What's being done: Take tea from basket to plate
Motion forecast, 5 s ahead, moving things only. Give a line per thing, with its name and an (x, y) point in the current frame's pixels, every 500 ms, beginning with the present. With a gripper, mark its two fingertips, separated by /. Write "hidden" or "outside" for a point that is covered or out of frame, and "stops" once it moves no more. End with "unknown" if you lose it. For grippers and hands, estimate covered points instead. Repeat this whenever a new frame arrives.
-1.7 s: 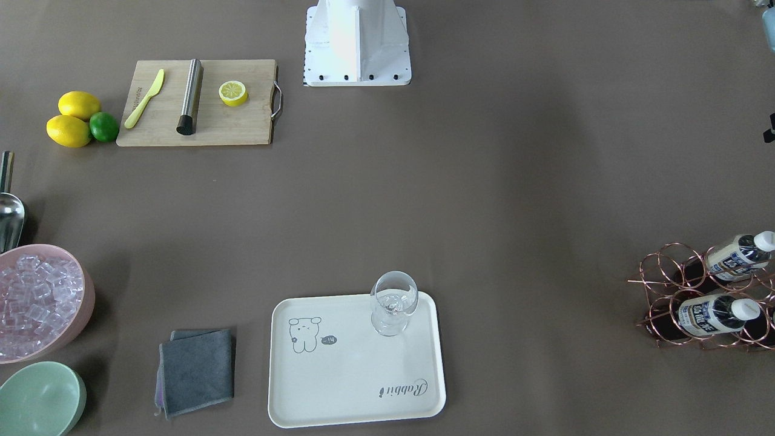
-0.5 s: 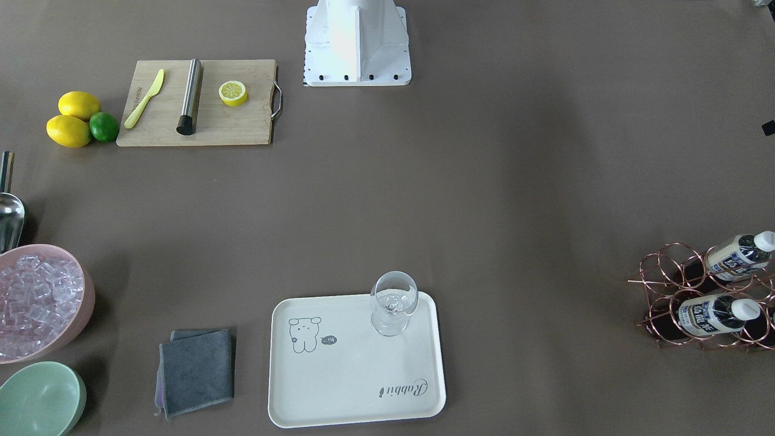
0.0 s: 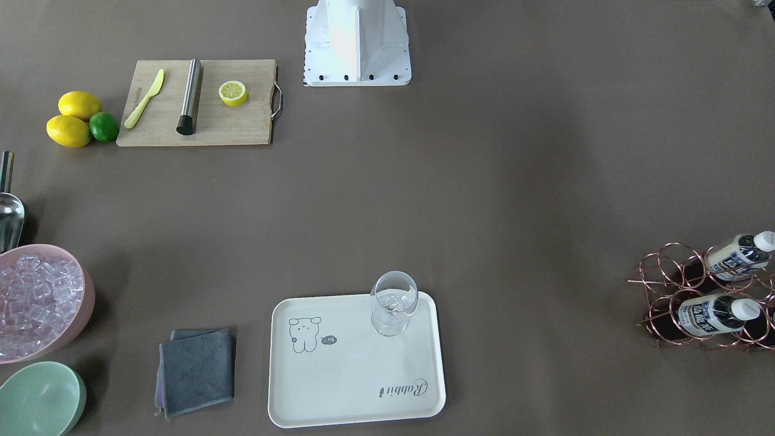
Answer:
copper wire basket: (719, 294) (719, 294) (719, 294) (719, 294) (719, 294) (719, 294) (719, 293) (704, 266) (686, 234) (622, 207) (544, 183)
tea bottle with white cap: (702, 316) (702, 316) (702, 316) (702, 316) (702, 316) (702, 315) (702, 315) (688, 287) (672, 256) (599, 230) (511, 207)
tea bottle with white cap: (729, 262) (729, 262) (729, 262) (729, 262) (729, 261) (729, 261) (729, 260) (716, 233) (701, 201) (633, 174) (549, 150)
tea bottle with white cap: (770, 322) (770, 322) (770, 322) (770, 322) (770, 322) (770, 321) (770, 321) (765, 291) (759, 256) (696, 227) (616, 200)
robot's left gripper: outside outside outside outside outside outside outside outside outside (754, 142)/(762, 155) (636, 116)/(642, 129)

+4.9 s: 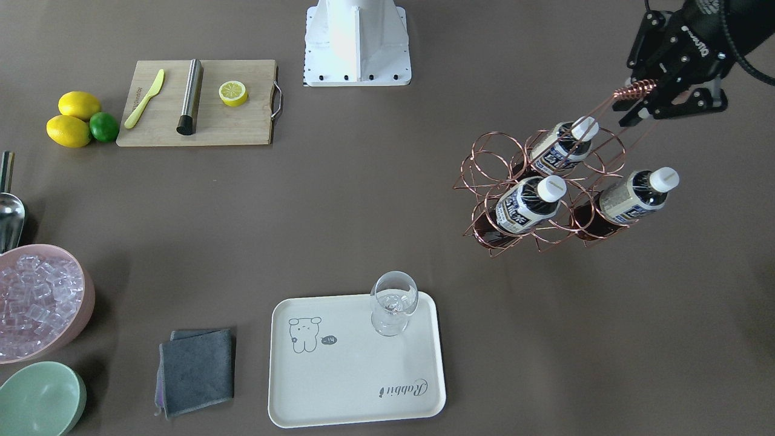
copper wire basket: (551, 185) (497, 168) (444, 152) (407, 142) (403, 148) (392, 153) (378, 158) (368, 163) (366, 169) stops
tea bottle with white cap: (518, 210) (462, 191) (407, 173) (368, 163) (363, 169) (351, 175) (337, 181) (326, 187) (322, 192) stops
tea bottle with white cap: (556, 151) (502, 138) (449, 125) (411, 119) (405, 126) (392, 132) (378, 138) (367, 144) (363, 149) stops
tea bottle with white cap: (624, 202) (564, 186) (505, 170) (463, 162) (457, 168) (445, 173) (432, 177) (421, 182) (417, 187) stops
robot's left gripper: (654, 119)/(661, 132) (511, 97)/(517, 109) (446, 74)/(449, 85) (428, 77)/(430, 88) (420, 90)/(422, 100) (398, 98)/(400, 109) (372, 103)/(374, 113) (369, 110)/(371, 121) (363, 119)/(364, 130) stops
robot's right gripper: outside outside outside outside outside outside outside outside (44, 178)/outside (139, 144)/(94, 183) (210, 118)/(169, 163)

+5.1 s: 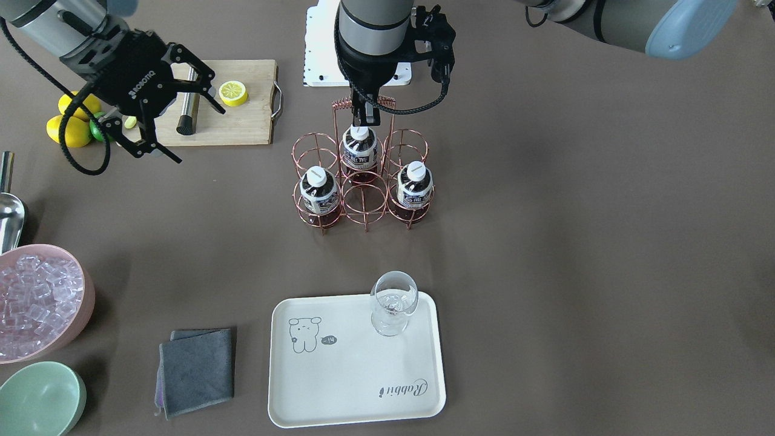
robot's right gripper: (222, 115)/(181, 160) (292, 104)/(261, 147) (306, 114)/(277, 155) (313, 141)/(284, 180) (317, 157)/(289, 193) (323, 156)/(298, 190) (326, 155)/(303, 186) (325, 160)/(307, 184) (325, 162)/(307, 186) (326, 168)/(309, 191) (326, 170)/(314, 187)

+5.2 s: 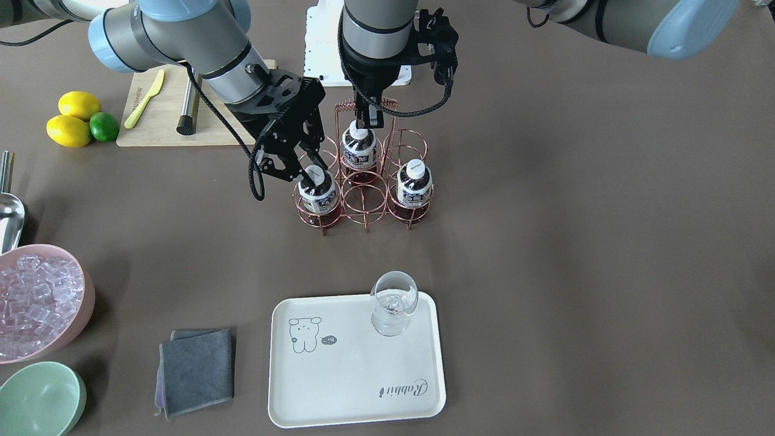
tea bottle with white cap: (317, 195) (316, 188) (314, 182) (312, 175) (309, 172) (302, 167) (295, 168) (290, 214) (285, 259) (294, 302) (302, 339)
robot's right gripper: (324, 172)/(313, 186) (324, 162)/(314, 177) (324, 150)/(314, 164) (316, 146)/(305, 161) (311, 141)/(299, 157) (306, 129)/(293, 147) (292, 125)/(278, 144) (273, 152)/(256, 171) (289, 233)/(271, 254) (301, 303)/(282, 325) (309, 324)/(290, 344)

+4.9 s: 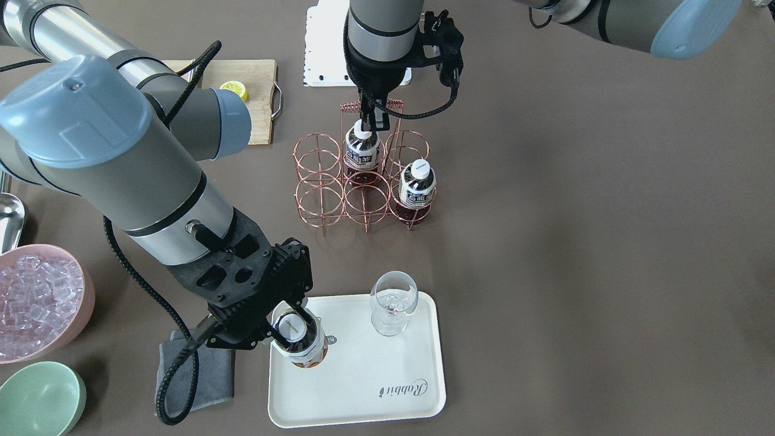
copper wire basket: (364, 173) (405, 173) (471, 171) (550, 168) (628, 165) (658, 191) (674, 214) (691, 230) (708, 249) (721, 264) (718, 266)
tea bottle with white cap: (302, 339) (306, 341) (302, 338) (294, 333) (286, 327) (287, 326) (294, 330) (302, 335) (309, 337) stops
tea bottle with white cap: (362, 151) (406, 150) (474, 149) (554, 146) (635, 144) (664, 170) (682, 191) (703, 206) (720, 224) (733, 239) (727, 241)
tea bottle with white cap: (417, 189) (467, 189) (534, 191) (609, 194) (685, 198) (715, 225) (733, 245) (750, 259) (763, 275) (772, 289) (769, 290)
robot's left gripper: (367, 122)/(369, 132) (415, 109)/(418, 120) (507, 90)/(511, 102) (643, 102)/(647, 113) (725, 108)/(727, 119) (749, 121)/(749, 133) (759, 145)/(759, 156) outside outside outside outside
robot's right gripper: (308, 323)/(289, 343) (313, 324)/(295, 343) (293, 304)/(273, 325) (261, 272)/(238, 296) (262, 286)/(239, 308) (283, 307)/(260, 327) (300, 319)/(281, 337) (312, 330)/(294, 346) (328, 327)/(311, 343) (320, 320)/(304, 336) (325, 284)/(289, 321)

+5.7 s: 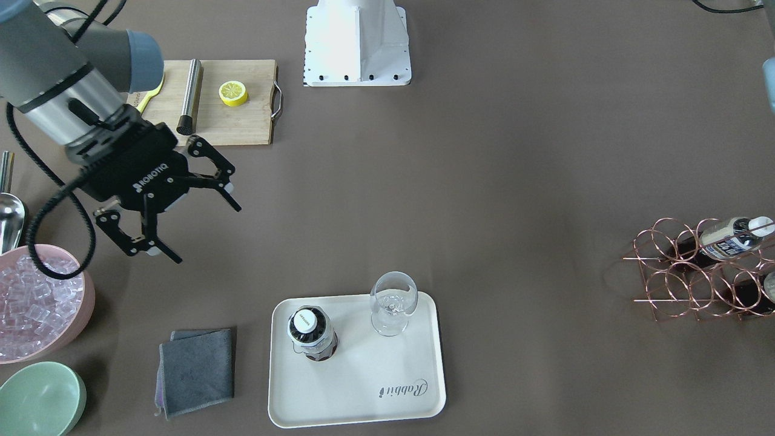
robot's left gripper: outside outside outside outside outside outside/(774, 142) outside/(772, 144) stops
robot's right gripper: (240, 215)/(187, 262) (103, 169)/(43, 207) outside outside outside outside stops

